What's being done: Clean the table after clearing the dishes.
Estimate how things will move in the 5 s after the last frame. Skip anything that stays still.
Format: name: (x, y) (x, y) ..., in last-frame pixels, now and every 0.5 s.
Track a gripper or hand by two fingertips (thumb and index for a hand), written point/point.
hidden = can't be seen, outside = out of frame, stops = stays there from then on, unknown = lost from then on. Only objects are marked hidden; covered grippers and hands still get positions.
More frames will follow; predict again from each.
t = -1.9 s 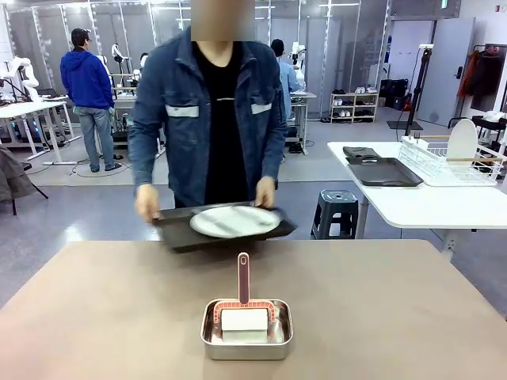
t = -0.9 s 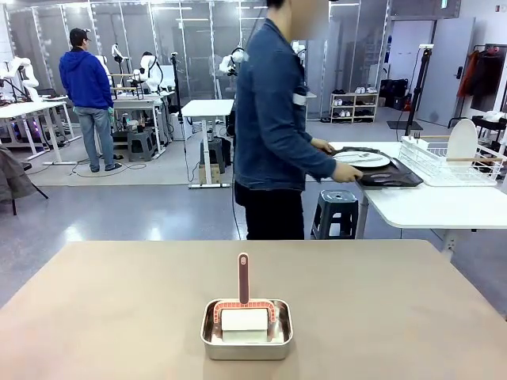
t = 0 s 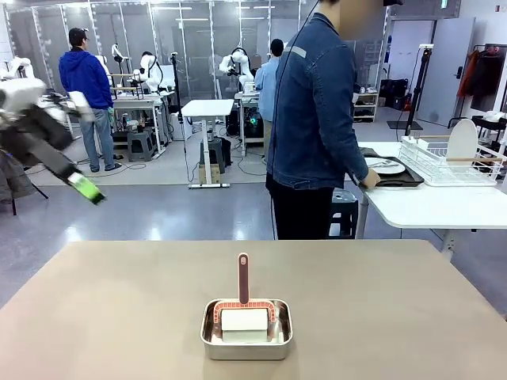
pink lint roller: (244, 304) (244, 304) (244, 304) (244, 304) (244, 304) (244, 304) (244, 304) (244, 304) (244, 304) (244, 306) (242, 293)
metal utensil: (376, 163) (378, 163) (378, 163) (376, 163) (373, 156) (371, 141) (370, 132) (369, 126) (367, 123) (382, 123) (411, 122)
dark gray cloth: (360, 152) (360, 152) (360, 152) (360, 152) (362, 149) (376, 136) (376, 129) (368, 127) (363, 126) (365, 131) hidden
hand on the left: (379, 179)/(374, 187) (383, 176)/(377, 182) (384, 161)/(380, 167) (382, 162)/(378, 167) (385, 153)/(379, 159) (380, 141)/(376, 148) (376, 135)/(373, 142) (373, 132)/(370, 140) (369, 131)/(366, 139) (385, 124)/(383, 131) (415, 114)/(414, 121)
hand on the right: outside (350, 142)/(352, 147) outside (349, 147)/(349, 153) outside (367, 127)/(372, 130) (367, 125)/(372, 128) (366, 121)/(372, 125) (366, 119)/(372, 122) outside outside
robot's left gripper: (93, 196)/(102, 201) (158, 228)/(167, 223) (151, 223)/(160, 219) (199, 224)/(209, 213) (233, 232)/(239, 220) (239, 251)/(245, 239) (241, 272)/(244, 258) (242, 287)/(246, 272) (244, 290)/(244, 287) (244, 291)/(245, 287) (244, 287)/(245, 283)

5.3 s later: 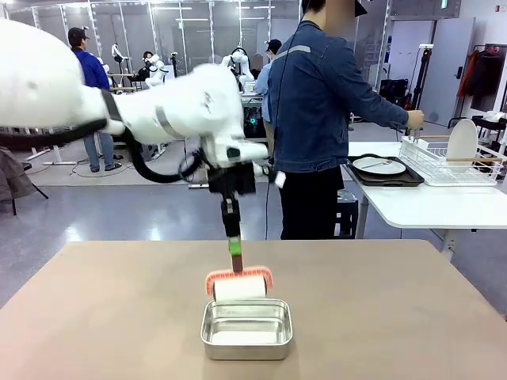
pink lint roller: (238, 272) (177, 264) (175, 292) (169, 280) (168, 273) (181, 283) (183, 290) (150, 290) (112, 291) (71, 291) (42, 290)
metal utensil: (376, 165) (376, 165) (376, 165) (370, 151) (365, 138) (365, 129) (362, 133) (364, 133) (372, 125) (393, 117) (410, 129)
dark gray cloth: hidden hidden hidden hidden (361, 140) (361, 137) (359, 137) (360, 136) (358, 134) (352, 135) (349, 139)
hand on the left: (421, 120)/(418, 127) (383, 142)/(378, 148) (378, 163)/(373, 168) (369, 150)/(364, 156) (362, 139)/(358, 145) (364, 135)/(360, 142) (367, 135)/(362, 142) (368, 133)/(364, 140) (373, 126)/(371, 133) (395, 115)/(393, 123) (418, 116)/(415, 124)
robot's left gripper: (237, 256)/(237, 253) (174, 240)/(170, 240) (162, 275)/(157, 278) (160, 269)/(155, 271) (154, 258)/(150, 263) (167, 268)/(163, 274) (168, 278)/(165, 283) (144, 280)/(141, 285) (97, 281)/(93, 285) (57, 278)/(51, 281) (30, 274)/(24, 276)

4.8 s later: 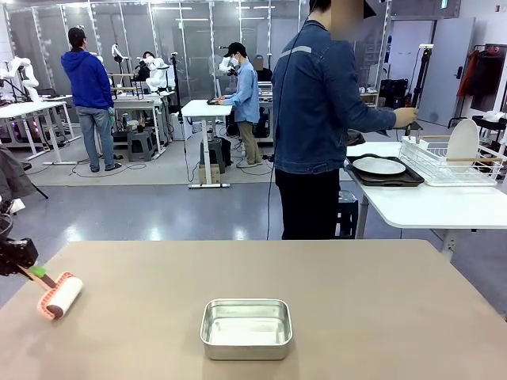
pink lint roller: (54, 291) (34, 280) (31, 272) (31, 265) (35, 256) (58, 236) (143, 212) (214, 243) (231, 262) (236, 275) (246, 298)
white plate: (379, 166) (379, 166) (378, 161) (376, 154) (378, 149) (383, 147) (385, 149) (384, 148) (391, 143) (419, 137) (455, 131)
metal utensil: (410, 123) (409, 137) stops
dark gray cloth: (349, 139) (349, 140) (357, 139) (367, 138) (375, 140) (383, 142) (386, 141) (383, 142) (382, 142) (370, 144) (360, 142)
hand on the left: (416, 112)/(414, 120) (413, 126)/(411, 134) (401, 135)/(398, 143) (388, 142)/(384, 150) (382, 145)/(378, 154) (384, 145)/(380, 153) (384, 147)/(380, 155) (383, 146)/(379, 154) (391, 143)/(386, 152) (424, 133)/(420, 143) (464, 118)/(462, 131)
robot's left gripper: (42, 276)/(36, 278) (21, 269)/(14, 270) (18, 239)/(11, 239) (20, 245)/(12, 245) (20, 244)/(12, 245) (46, 219)/(39, 217) (141, 193)/(140, 187) (209, 223)/(210, 215) (233, 248)/(235, 241) (235, 258)/(237, 251) (247, 283)/(248, 277)

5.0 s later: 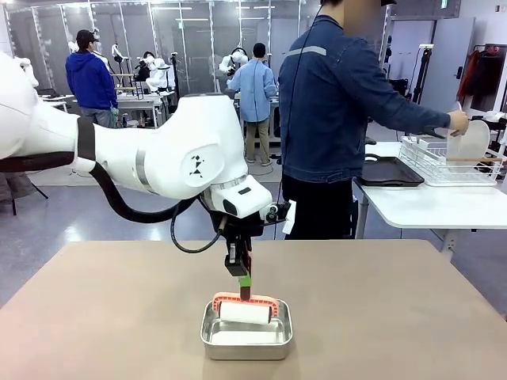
white plate: (455, 131) (453, 145) (459, 146) stops
hand on the left: (464, 118)/(462, 131) (467, 126)/(464, 139) (455, 147)/(450, 158) (376, 191)/(367, 198) (333, 202)/(321, 207) (343, 196)/(331, 201) (343, 194)/(330, 200) (309, 202)/(301, 208) (238, 214)/(235, 222) (197, 215)/(194, 224) (210, 215)/(208, 224)
hand on the right: outside outside outside outside (350, 140)/(356, 141) (345, 142)/(351, 142) outside (326, 184)/(325, 190) (313, 196)/(313, 203) (295, 213)/(297, 222) (302, 226)/(303, 236)
robot's left gripper: (247, 283)/(248, 277) (248, 291)/(249, 285) (249, 290)/(250, 285) (246, 287)/(250, 267) (247, 279)/(252, 258) (246, 268)/(250, 246) (246, 267)/(250, 245) (246, 267)/(250, 245) (231, 228)/(227, 214) (158, 194)/(150, 202) (30, 232)/(35, 255)

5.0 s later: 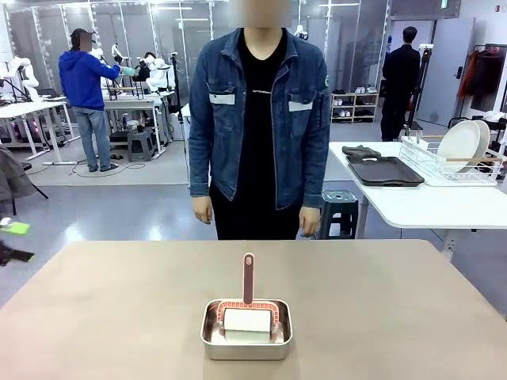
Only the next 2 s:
hand on the left: (210, 215)/(208, 224) (205, 221)/(202, 230) (199, 226)/(196, 235) (194, 230)/(191, 237) (196, 230)/(193, 237)
hand on the right: (302, 226)/(303, 236) (298, 229)/(300, 238) (292, 231)/(295, 240) (282, 232)/(285, 240) (283, 231)/(285, 240)
robot's left gripper: (30, 232)/(35, 255) outside stops

